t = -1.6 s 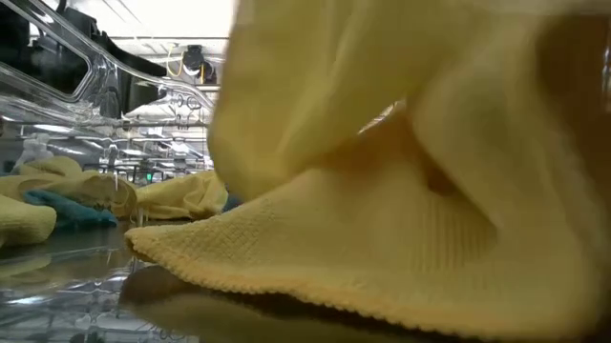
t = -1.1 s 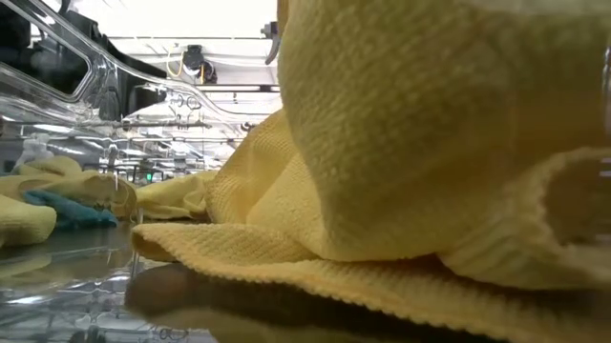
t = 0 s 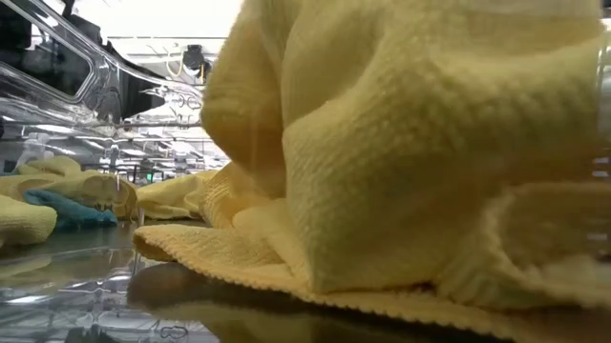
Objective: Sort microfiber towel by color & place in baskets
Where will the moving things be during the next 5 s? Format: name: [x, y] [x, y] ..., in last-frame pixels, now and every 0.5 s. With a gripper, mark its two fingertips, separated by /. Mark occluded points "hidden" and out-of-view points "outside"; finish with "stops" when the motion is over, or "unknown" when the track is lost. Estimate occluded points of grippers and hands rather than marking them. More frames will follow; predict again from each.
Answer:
yellow microfiber towel: [401, 167] [383, 158] [372, 152] stops
robot's left gripper: [166, 101]/[169, 82] [166, 101]/[169, 82] [166, 103]/[169, 84] [166, 107]/[169, 91] [165, 107]/[169, 90] [165, 108]/[169, 91] [161, 112]/[170, 96] [159, 114]/[170, 97] stops
robot's right gripper: [434, 155]/[367, 173] outside outside/[532, 15] outside outside outside outside outside outside [601, 25]/[600, 25] outside

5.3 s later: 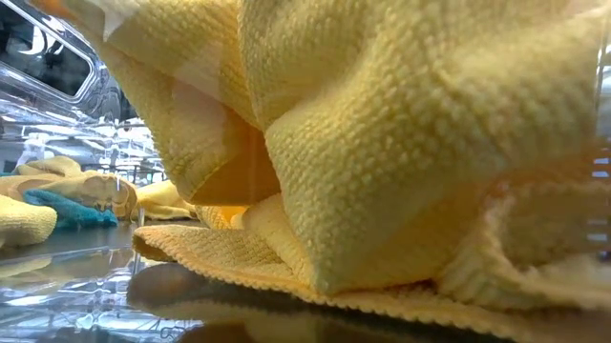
robot's right gripper: [470, 16]/[470, 16] [462, 66]/[462, 66] [458, 106]/[458, 106] [457, 132]/[457, 132] [467, 169]/[467, 169] [468, 192]/[470, 192] [460, 193]/[468, 192] [443, 173]/[458, 174] [426, 64]/[428, 85] outside/[472, 0] outside/[536, 3]

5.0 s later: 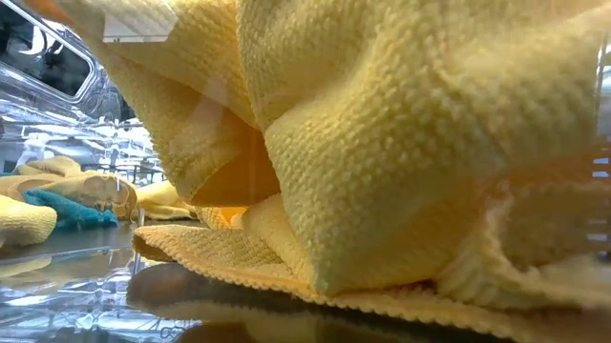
robot's right gripper: outside/[536, 3] outside outside outside outside outside outside outside outside outside outside

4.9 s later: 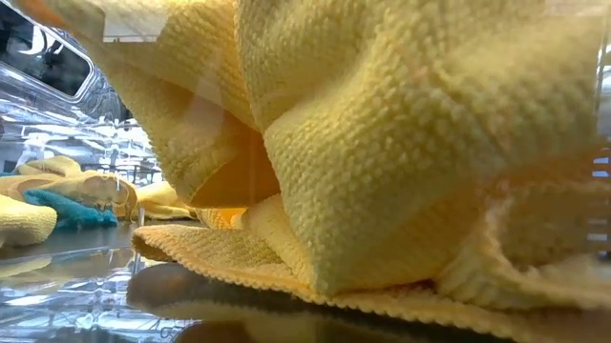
yellow microfiber towel: [368, 152] [355, 153] [344, 155] [343, 158] [341, 158] [336, 154] stops
robot's left gripper: [159, 110]/[169, 100] [159, 110]/[169, 100] [159, 110]/[169, 100] [159, 110]/[169, 100] [159, 110]/[169, 100] [159, 110]/[169, 100] [159, 110]/[169, 100] [159, 106]/[170, 96] [148, 58]/[155, 29] outside outside
robot's right gripper: outside outside [434, 12]/[432, 14] [403, 68]/[399, 71] [443, 115]/[385, 136] outside/[369, 16] outside outside outside [388, 15]/[391, 34] [382, 39]/[385, 57]

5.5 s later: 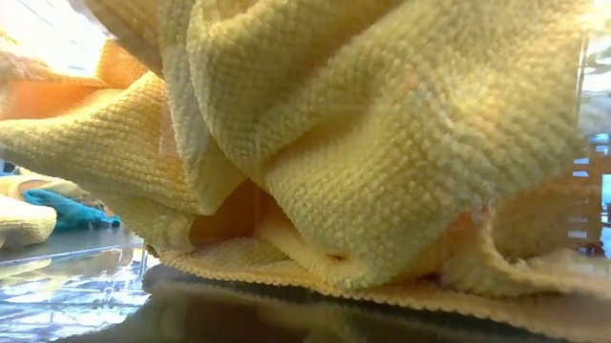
robot's left gripper: outside [270, 61]/[281, 51] [280, 132]/[284, 129] [288, 179]/[290, 174] [285, 203]/[286, 203] [292, 125]/[292, 125] [262, 25]/[262, 25] outside outside outside outside
robot's right gripper: [405, 52]/[405, 72] [428, 35]/[424, 63] [433, 21]/[429, 52] [436, 17]/[432, 48] [437, 16]/[433, 48] [438, 15]/[434, 47] [439, 17]/[431, 47] [430, 32]/[421, 55] [426, 39]/[417, 59] [427, 40]/[417, 58] [456, 66]/[438, 77]

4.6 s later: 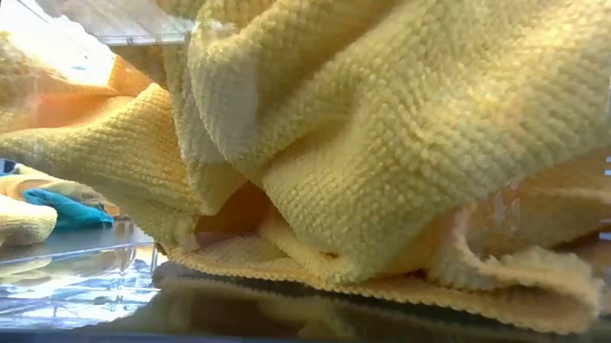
yellow microfiber towel: [342, 152] [342, 152] [338, 154] [334, 156] [329, 157] [323, 156] [316, 155] [310, 154] stops
clear plastic bin: [320, 167] [320, 167] [316, 165] [312, 162] [307, 160] [303, 163] [299, 166] stops
robot's left gripper: outside outside outside [383, 39]/[385, 33] [274, 100]/[268, 72] [290, 118]/outside outside outside outside outside outside
robot's right gripper: [429, 41]/[418, 59] [454, 64]/[436, 76] [440, 37]/[429, 59] [452, 29]/[434, 51] [427, 6]/[415, 34] [393, 104]/[385, 112] [360, 184]/[355, 186] [361, 239]/[360, 235] [376, 233]/[376, 233] [394, 146]/[394, 146] [435, 89]/[435, 89]

